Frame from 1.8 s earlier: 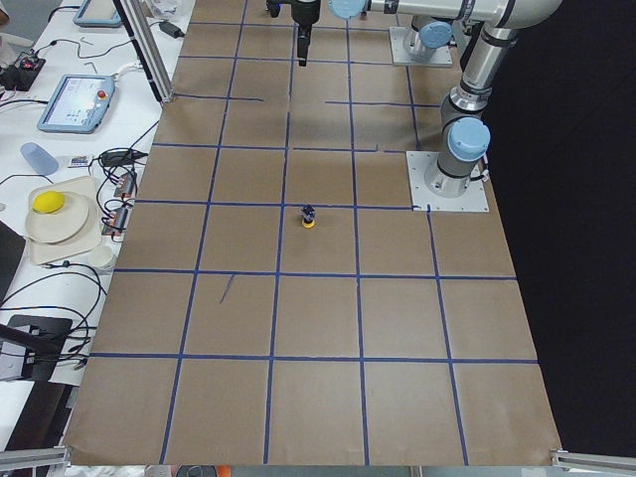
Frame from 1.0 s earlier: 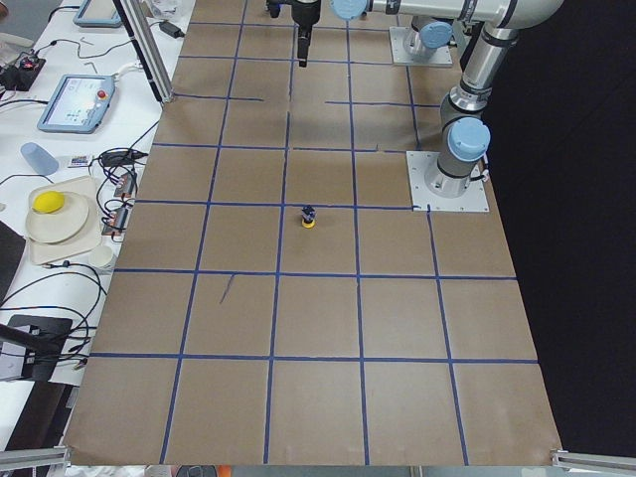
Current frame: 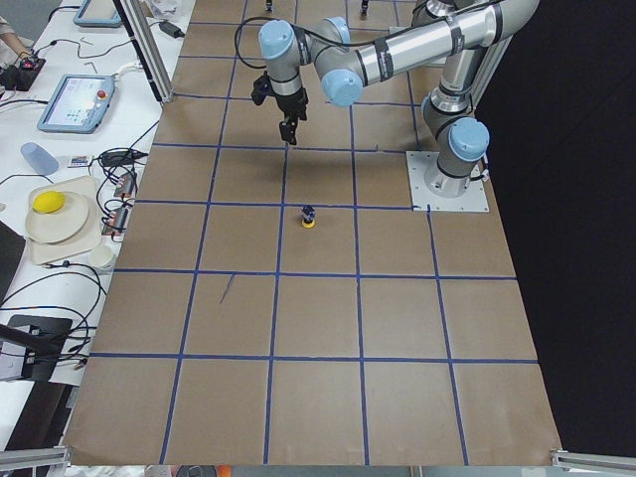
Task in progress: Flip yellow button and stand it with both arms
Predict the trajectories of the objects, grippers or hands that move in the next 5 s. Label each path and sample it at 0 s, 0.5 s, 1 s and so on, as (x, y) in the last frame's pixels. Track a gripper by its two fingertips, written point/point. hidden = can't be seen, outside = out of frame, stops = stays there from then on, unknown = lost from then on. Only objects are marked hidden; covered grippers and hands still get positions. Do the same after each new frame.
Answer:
yellow push button with black body: (308, 217) (308, 217) (308, 217) (308, 217) (308, 217) (307, 217) hidden hidden hidden (310, 80) (317, 45)
robot's left gripper: (295, 146)/(304, 123) (284, 188)/(306, 174) (289, 211)/(315, 204) (296, 213)/(317, 208) (300, 215)/(316, 211) (304, 215)/(313, 213) (301, 204)/(310, 201) (297, 168)/(305, 163) (300, 130)/(305, 122) (307, 97)/(309, 88) (312, 53)/(315, 45)

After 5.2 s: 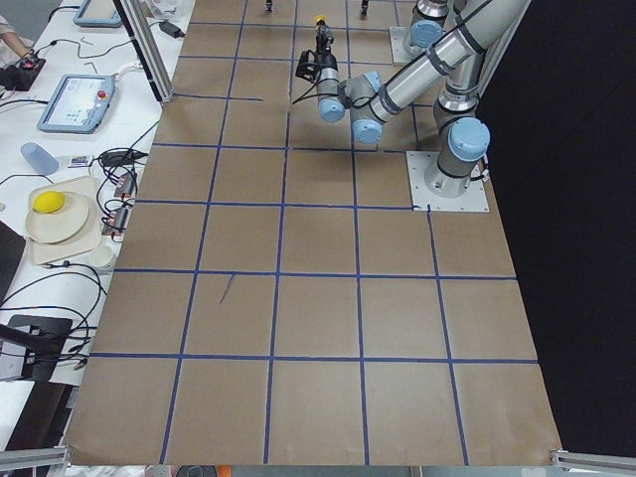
robot's left gripper: (317, 39)/(320, 31) (321, 27)/(324, 19) (324, 13)/(327, 6) (324, 11)/(327, 3) (324, 10)/(327, 3) (325, 9)/(328, 2) (324, 8)/(328, 1) (321, 15)/outside (313, 25)/outside (290, 33)/(296, 4) (291, 53)/(294, 26)
robot's right gripper: outside outside outside/(326, 5) outside/(330, 4) outside/(335, 1) outside/(333, 2) outside/(332, 2) outside/(332, 1) outside outside outside

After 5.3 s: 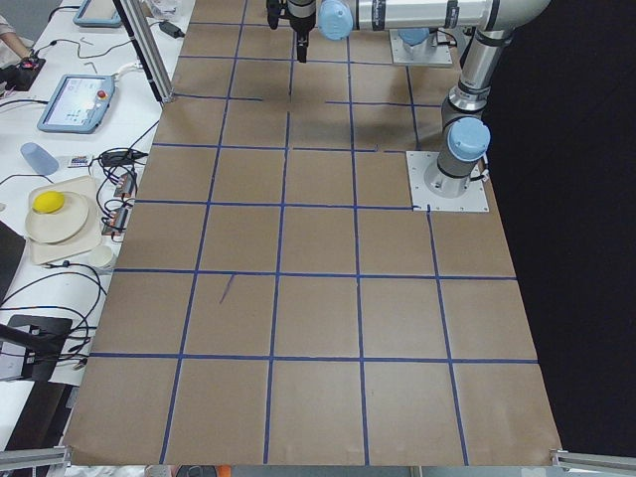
robot's right gripper: outside outside (309, 1)/outside (312, 2)/outside (313, 3)/outside (314, 2)/outside (314, 3)/outside (317, 3)/outside outside (314, 2)/outside (313, 15)/(315, 6)

